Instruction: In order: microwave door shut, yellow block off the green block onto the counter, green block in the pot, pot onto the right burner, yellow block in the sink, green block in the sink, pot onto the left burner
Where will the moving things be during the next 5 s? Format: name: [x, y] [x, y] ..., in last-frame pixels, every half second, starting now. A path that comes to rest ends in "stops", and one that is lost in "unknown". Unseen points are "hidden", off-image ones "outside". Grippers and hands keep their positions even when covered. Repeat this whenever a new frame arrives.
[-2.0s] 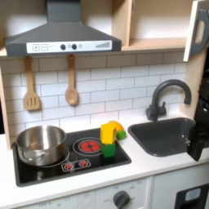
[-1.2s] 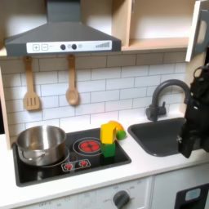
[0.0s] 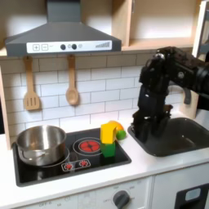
gripper: [149, 134] [132, 124] [116, 111] [107, 91] [95, 73] [89, 62] [84, 56] [81, 53] [78, 49] [76, 47] [75, 45]

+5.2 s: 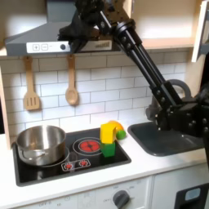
gripper: [75, 44] [75, 44] [74, 44] [86, 52] [102, 59] [120, 73] [139, 84] [156, 92] [177, 96] [199, 98] outside

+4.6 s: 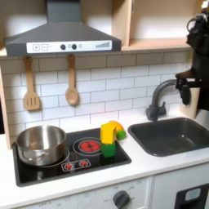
white microwave door: [203, 29] [203, 29] [203, 29] [203, 29] [196, 27] [189, 26] [182, 24] [176, 23] [172, 22] [170, 22] [170, 22]
gripper: [203, 97] outside outside outside [204, 86] [193, 80] [179, 74] [165, 70] [156, 68] [152, 64] [152, 70]

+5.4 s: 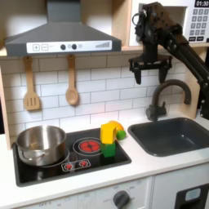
gripper: [151, 78] [150, 87] [150, 94] [150, 94] [146, 99] [131, 103] [117, 106] [104, 109] [93, 115] [90, 119] [88, 125]

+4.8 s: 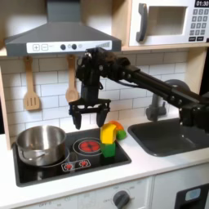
yellow block: [108, 134] [108, 134] [109, 133] [116, 134] [135, 138] stops
gripper: [89, 123] [87, 127] [85, 134] [103, 133] [112, 130] [112, 128] [110, 131] [108, 138] [107, 139] [107, 142] [107, 145]

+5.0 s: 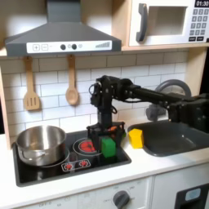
green block: [108, 147] [107, 147] [105, 148] [106, 148] [109, 143] [103, 133] [92, 129] [78, 124] [68, 125] [59, 128] [49, 130]
gripper: [107, 145] [105, 148] [104, 150] [105, 150] [108, 142] [101, 132] [89, 127] [76, 122] [61, 120] [50, 123] [47, 129]

